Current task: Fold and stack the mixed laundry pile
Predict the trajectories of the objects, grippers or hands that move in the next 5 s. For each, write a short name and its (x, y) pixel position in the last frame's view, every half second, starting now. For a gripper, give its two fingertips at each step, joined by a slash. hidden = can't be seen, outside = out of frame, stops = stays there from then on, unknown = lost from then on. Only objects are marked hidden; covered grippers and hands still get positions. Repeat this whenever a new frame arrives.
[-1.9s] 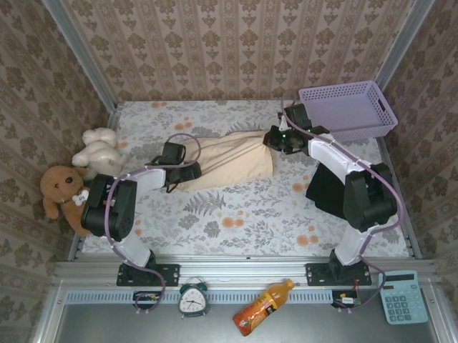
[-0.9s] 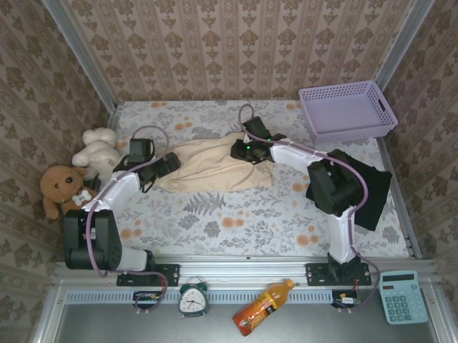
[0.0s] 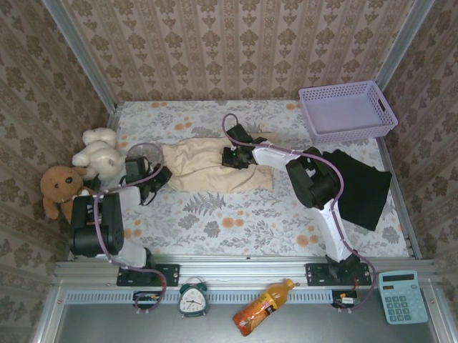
beige trousers: (218, 164) (235, 166) (240, 168) (235, 171) (246, 176) (253, 184) (254, 186) (254, 186) (253, 183) (250, 179) (250, 176)
robot's left gripper: (168, 173)/(169, 172) (192, 151)/(194, 151) (210, 151)/(212, 152) (230, 157)/(232, 158) (243, 161)/(245, 163) (269, 190)/(271, 194) (234, 149)/(252, 164) (230, 171)/(230, 171) (233, 180)/(233, 180) (235, 175)/(243, 176) (233, 168)/(234, 168)
robot's right gripper: (226, 163)/(227, 163) (233, 166)/(236, 167) (265, 171)/(271, 174) (239, 173)/(244, 175) (271, 169)/(278, 172) (273, 176)/(278, 178) (277, 175)/(284, 177) (259, 165)/(263, 166) (260, 167)/(263, 169) (243, 148)/(247, 150) (263, 174)/(267, 176)

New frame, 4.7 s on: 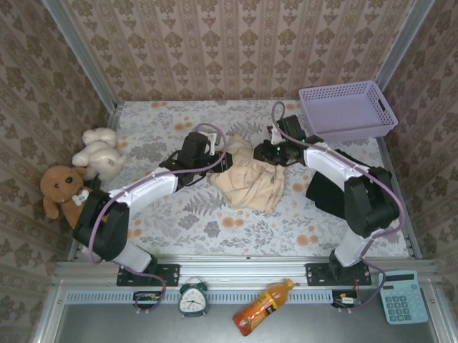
beige trousers: (249, 177) (250, 176) (251, 174) (251, 174) (250, 172) (248, 169) (245, 167) stops
robot's left gripper: (226, 160)/(232, 160) (229, 173)/(230, 173) (225, 155)/(230, 154) (240, 155)/(240, 155) (219, 157)/(229, 154) (215, 189)/(226, 188) (220, 183)/(221, 183) (214, 180)/(215, 180) (219, 182)/(219, 182) (218, 182)/(219, 182) (221, 170)/(221, 169)
robot's right gripper: (254, 157)/(258, 159) (267, 168)/(271, 171) (266, 157)/(271, 160) (268, 155)/(268, 155) (274, 160)/(281, 164) (257, 197)/(265, 199) (263, 193)/(263, 193) (278, 187)/(279, 187) (260, 188)/(269, 190) (263, 186)/(263, 186) (276, 175)/(277, 175)

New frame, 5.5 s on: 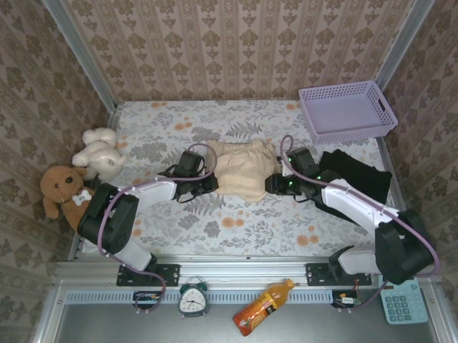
beige trousers: (243, 169) (240, 164) (236, 161) (233, 165) (232, 170) (236, 174) (246, 179) (247, 179) (246, 178) (249, 176) (259, 174)
robot's left gripper: (216, 185)/(217, 185) (220, 165)/(220, 165) (213, 163)/(214, 163) (201, 188)/(211, 185) (220, 179)/(221, 179) (218, 183)/(221, 183) (229, 157)/(232, 156) (226, 162)/(236, 159) (207, 159)/(223, 159) (217, 167)/(226, 167) (232, 171)/(232, 171)
robot's right gripper: (266, 187)/(272, 187) (242, 202)/(244, 202) (268, 174)/(270, 173) (265, 179)/(269, 179) (253, 169)/(253, 169) (258, 195)/(259, 195) (259, 162)/(261, 163) (260, 170)/(268, 175) (272, 185)/(289, 192) (266, 190)/(278, 195) (271, 181)/(272, 181)

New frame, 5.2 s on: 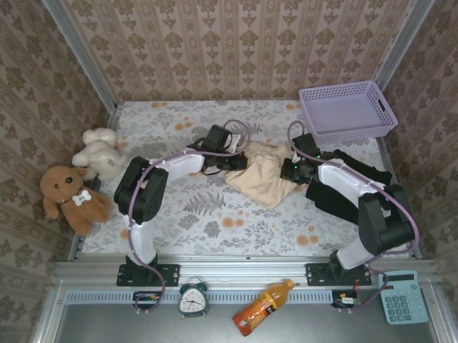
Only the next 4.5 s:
beige trousers: (263, 174) (303, 160) (342, 146) (363, 131) (341, 184) (343, 185) stops
robot's left gripper: (247, 165)/(247, 165) (287, 146)/(287, 146) (319, 133)/(319, 133) (329, 123)/(330, 123) (322, 175)/(323, 174) (292, 151)/(310, 150) (247, 156)/(265, 153) (176, 139)/(199, 137) (132, 172)/(158, 168) (138, 168)/(162, 167)
robot's right gripper: (284, 175)/(285, 175) (330, 157)/(331, 157) (367, 144)/(369, 145) (402, 127)/(403, 128) (373, 179)/(379, 189) (371, 163)/(378, 172) (349, 183)/(351, 190) (327, 156)/(336, 161) (304, 162)/(327, 163) (305, 156)/(329, 156)

